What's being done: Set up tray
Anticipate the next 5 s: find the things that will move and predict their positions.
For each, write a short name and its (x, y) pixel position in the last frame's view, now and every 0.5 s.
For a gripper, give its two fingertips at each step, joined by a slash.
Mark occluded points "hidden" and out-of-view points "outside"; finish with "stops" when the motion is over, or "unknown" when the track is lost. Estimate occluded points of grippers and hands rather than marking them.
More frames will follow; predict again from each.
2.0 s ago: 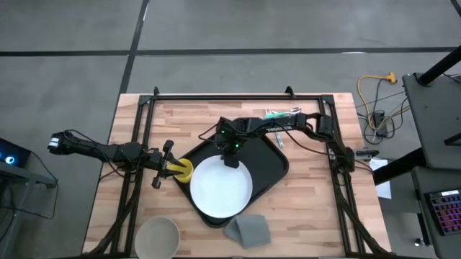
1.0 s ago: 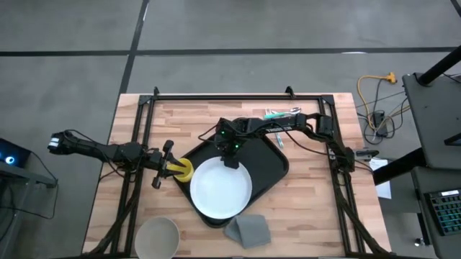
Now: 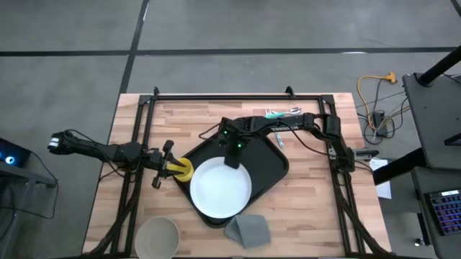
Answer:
robot's left gripper: (186, 168)/(184, 173) (186, 168)/(184, 173) (186, 168)/(184, 173) (186, 168)/(184, 173) (183, 163)/(182, 169) (178, 159)/(176, 164) (183, 159)/(181, 164) (203, 173)/(200, 178) (210, 180)/(207, 186) (209, 180)/(206, 185) (206, 178)/(204, 184)
robot's right gripper: (225, 163)/(226, 159) (218, 173)/(217, 168) (233, 172)/(232, 166) (262, 165)/(260, 159) (282, 159)/(280, 153) (287, 150)/(287, 144) stops

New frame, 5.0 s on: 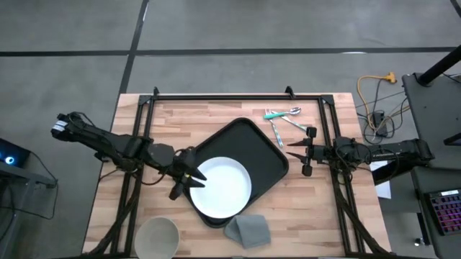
robot's left gripper: (206, 178)/(204, 184) (194, 189)/(193, 195) (192, 212)/(194, 217) (187, 229)/(191, 233) (196, 234)/(201, 237) (197, 243)/(203, 245) (189, 244)/(195, 246) (177, 237)/(183, 237) (174, 227)/(180, 227) (181, 227)/(187, 227) (183, 228)/(188, 228)

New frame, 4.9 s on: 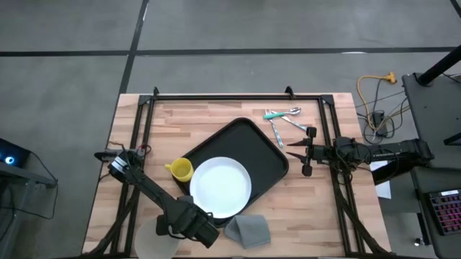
beige bowl: (157, 239) (157, 239) (157, 239) (157, 239) (157, 239) (167, 225) (178, 207) (189, 191) (204, 187) (213, 184) (216, 184)
robot's left gripper: (183, 227)/(188, 227) (180, 232)/(186, 232) (178, 230)/(184, 230) (179, 235)/(184, 235) (177, 231)/(182, 231) (177, 230)/(177, 230) (187, 222)/(187, 222) (201, 209)/(201, 209) (212, 202)/(212, 202) (215, 202)/(215, 202) (220, 203)/(220, 203)

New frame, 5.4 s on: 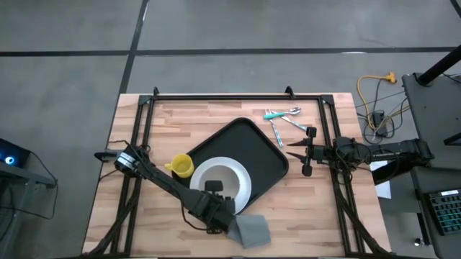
robot's left gripper: (222, 205)/(222, 208) (230, 206)/(230, 215) (216, 210)/(213, 219) (201, 215)/(194, 224) (188, 191)/(182, 199) (177, 181)/(171, 189) (171, 179)/(164, 187) (169, 170)/(164, 178) (171, 166)/(167, 175) (177, 168)/(174, 177) (176, 169)/(172, 177)
robot's right gripper: (286, 152)/(287, 146) (286, 152)/(287, 146) (286, 152)/(287, 146) (286, 152)/(287, 146) (286, 152)/(287, 146) (286, 152)/(287, 146) (286, 152)/(287, 146) (286, 151)/(287, 146) (293, 146)/(293, 140) (301, 139)/(300, 133) (301, 138)/(300, 132)

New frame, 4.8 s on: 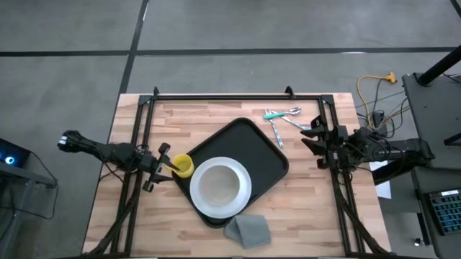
robot's left gripper: (179, 171)/(176, 179) (156, 195)/(148, 201) (156, 200)/(148, 205) (160, 202)/(152, 206) (162, 203)/(154, 207) (152, 199)/(143, 204) (155, 201)/(146, 205) (160, 203)/(152, 207) (160, 203)/(151, 207) (153, 200)/(145, 205) (152, 200)/(143, 204)
robot's right gripper: (301, 138)/(300, 132) (301, 138)/(300, 132) (296, 139)/(296, 133) (296, 132)/(296, 127) (301, 125)/(303, 119) (303, 123)/(305, 117) (300, 116)/(306, 106) (295, 118)/(301, 106) (293, 118)/(299, 106) (288, 117)/(293, 106) (283, 119)/(287, 109)

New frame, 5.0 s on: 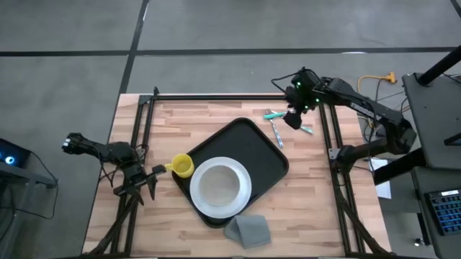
robot's left gripper: (152, 200)/(143, 204) (154, 201)/(146, 205) (158, 202)/(150, 207) (161, 204)/(153, 208) (162, 204)/(154, 208) (157, 201)/(148, 206) stops
robot's right gripper: (283, 119)/(287, 109) (281, 126)/(283, 117) (279, 154)/(277, 143) (280, 190)/(273, 177) (273, 206)/(264, 196) (268, 219)/(258, 210) (268, 222)/(257, 214) (261, 231)/(250, 223) (257, 236)/(246, 230) (251, 233)/(239, 228) (247, 234)/(236, 230)

